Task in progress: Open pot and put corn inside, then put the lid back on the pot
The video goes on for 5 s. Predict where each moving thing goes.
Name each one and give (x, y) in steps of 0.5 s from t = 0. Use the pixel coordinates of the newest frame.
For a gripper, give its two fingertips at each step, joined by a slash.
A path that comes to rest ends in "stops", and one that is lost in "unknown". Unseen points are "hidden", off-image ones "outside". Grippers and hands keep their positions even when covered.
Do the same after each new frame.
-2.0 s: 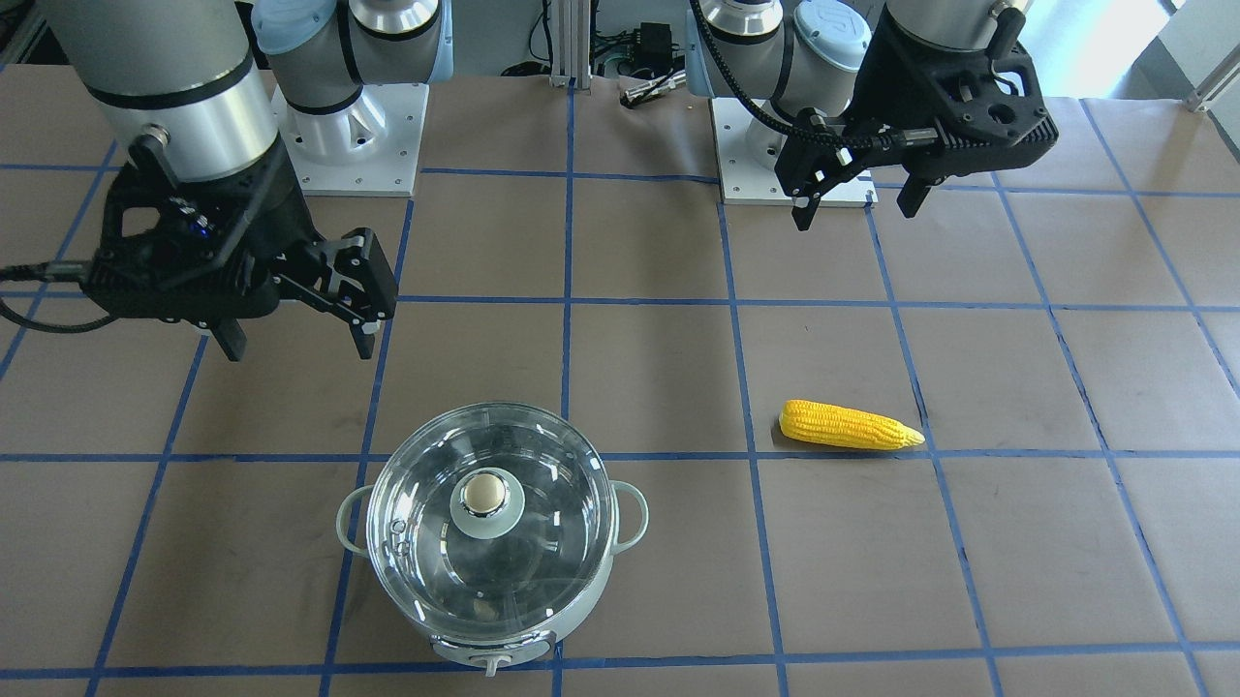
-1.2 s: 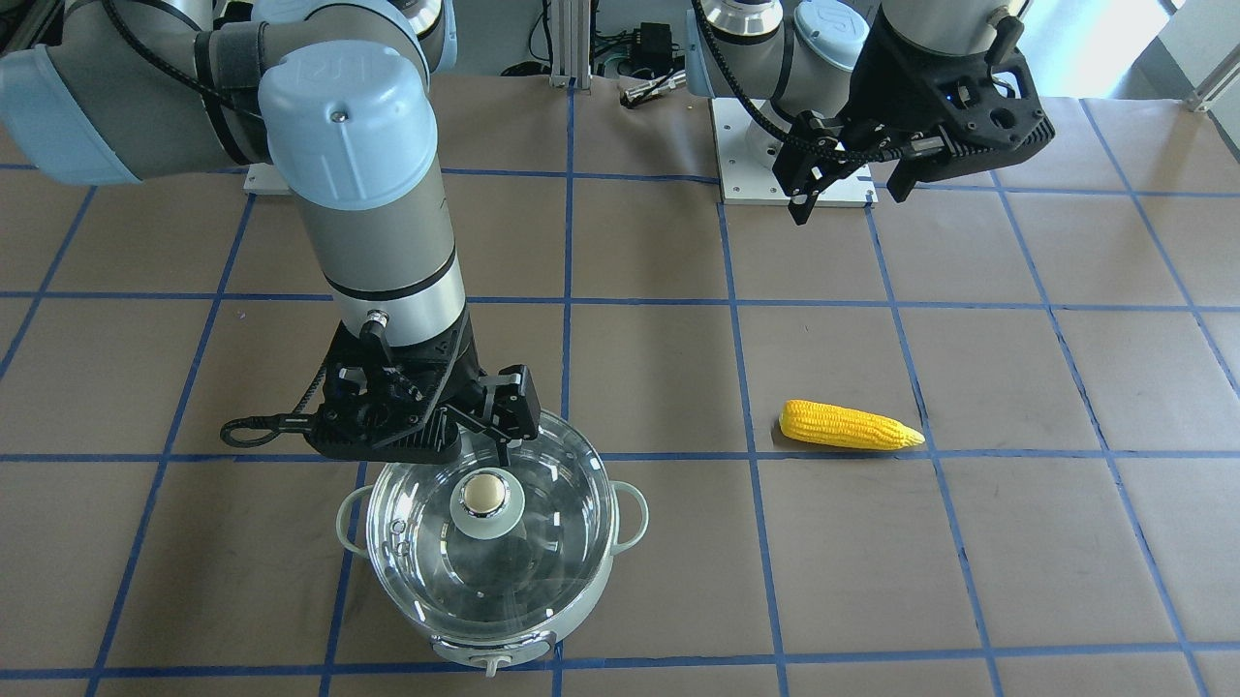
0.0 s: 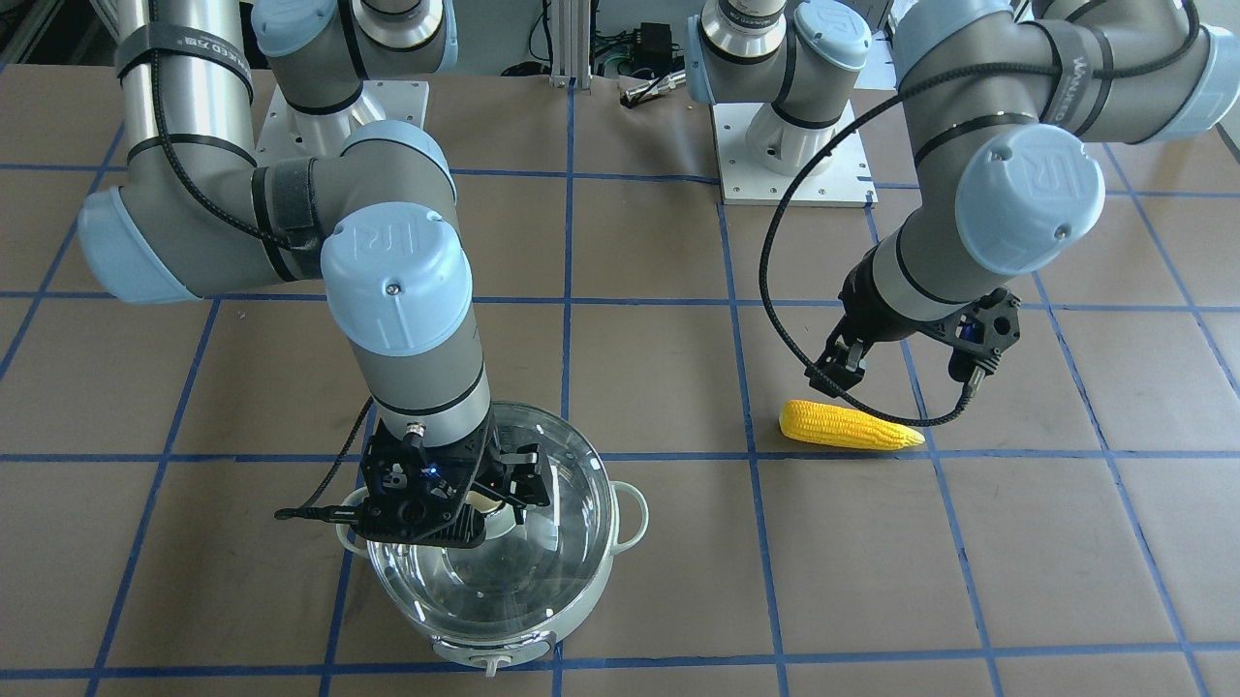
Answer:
glass pot lid with knob: (490, 521) (490, 521) (490, 521) (473, 499) (402, 402) (356, 301) (348, 261) stops
yellow corn cob: (849, 426) (849, 426) (849, 426) (849, 426) (849, 426) (848, 411) (833, 405) (803, 418) (774, 432) (709, 452) (618, 477)
robot's left gripper: (843, 303)/(813, 373) (846, 342)/(831, 411) (855, 376)/(852, 442) (847, 394)/(846, 458) (846, 400)/(846, 463) (839, 405)/(838, 436) (858, 389)/(857, 413) (869, 397)/(868, 424) (802, 421)/(805, 452) (679, 434)/(684, 466) (573, 480)/(575, 513)
robot's right gripper: (509, 523)/(414, 515) (515, 529)/(429, 520) (499, 530)/(453, 525) (492, 519)/(442, 514) (409, 400)/(353, 396) (359, 268)/(303, 263) (361, 247)/(305, 242) stops

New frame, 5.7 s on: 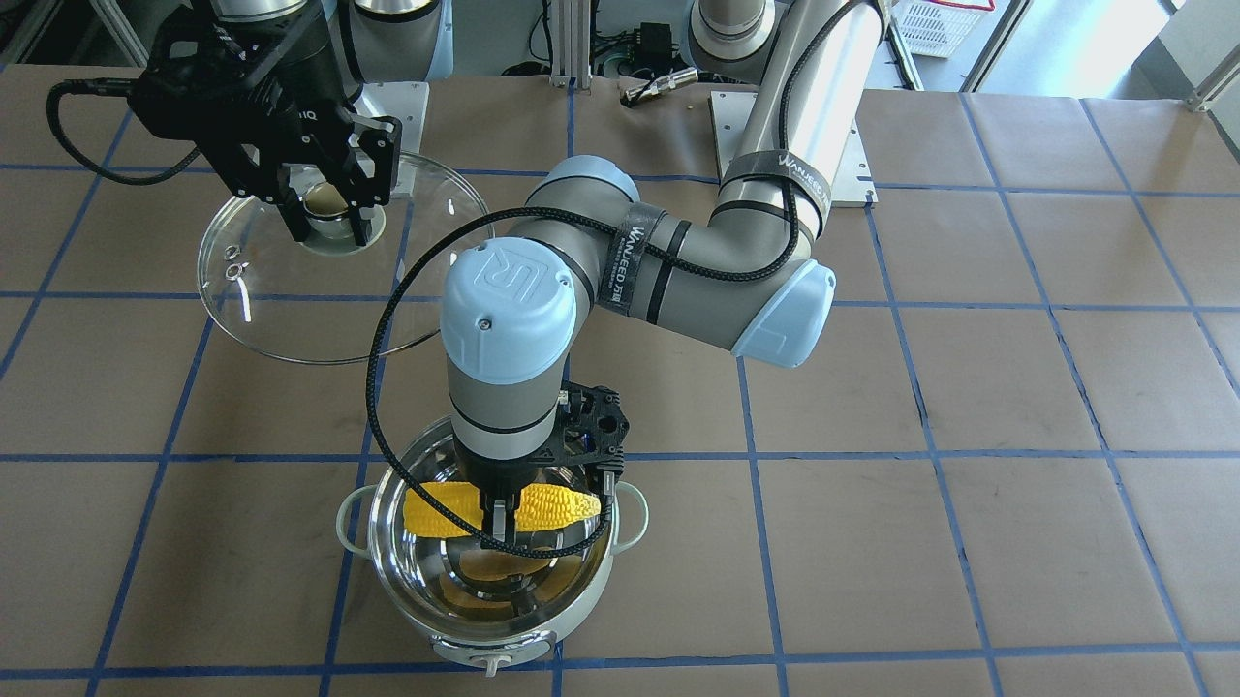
glass pot lid with knob: (345, 257) (322, 251) (312, 248) (311, 248) (310, 248) (333, 285) (384, 365) (462, 490) (473, 500) (483, 509) (490, 516)
robot's left gripper: (497, 502)/(496, 532) (490, 505)/(489, 535) (481, 518)/(479, 551) (485, 486)/(480, 561) (506, 440)/(495, 519) (645, 403)/(631, 493) (840, 286)/(802, 360) (904, 209)/(819, 242) (921, 210)/(821, 223) (937, 231)/(838, 242) (934, 235)/(837, 248)
robot's right gripper: (358, 246)/(301, 241) (342, 237)/(285, 233) (324, 235)/(266, 230) (323, 234)/(265, 230) (324, 235)/(266, 230) (334, 243)/(276, 240) (402, 351)/(343, 352) (474, 502)/(422, 503) (496, 526)/(446, 527) stops

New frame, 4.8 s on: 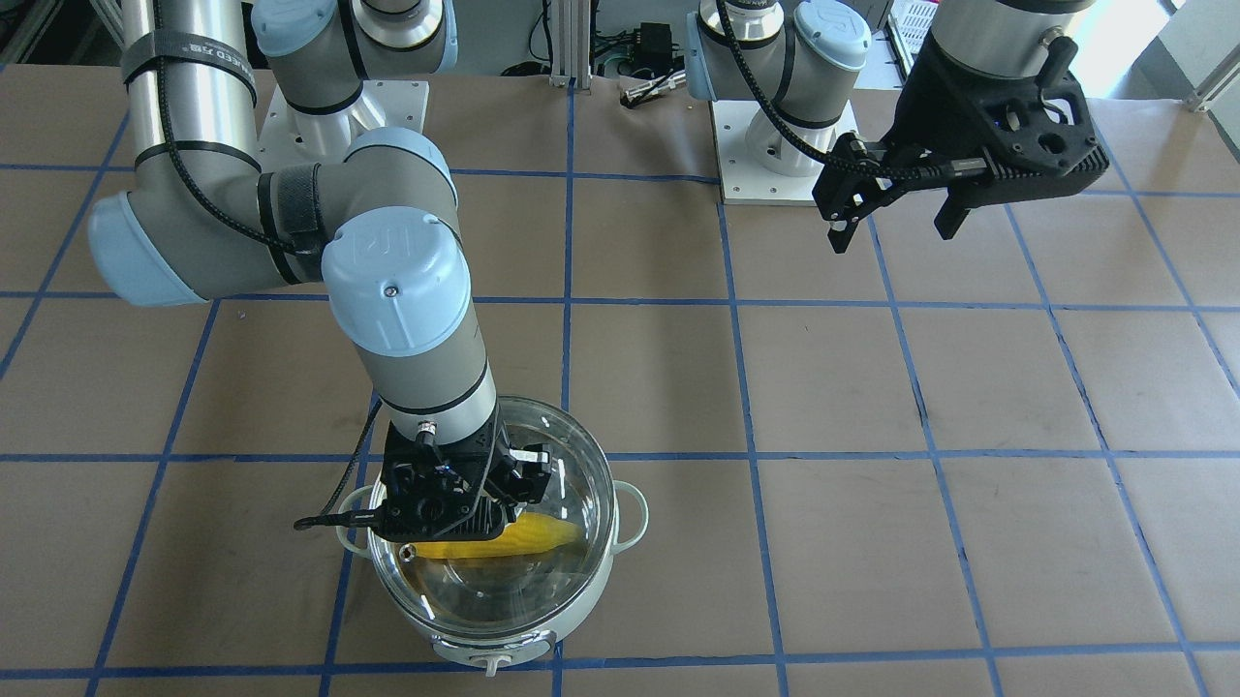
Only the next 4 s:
robot's right gripper: (502, 521)/(454, 522) (500, 521)/(453, 522) (502, 529)/(454, 530) (501, 535)/(456, 536) (516, 533)/(440, 533) (455, 467)/(349, 465) (330, 240)/(221, 232) (335, 204)/(228, 198) (338, 205)/(231, 200)

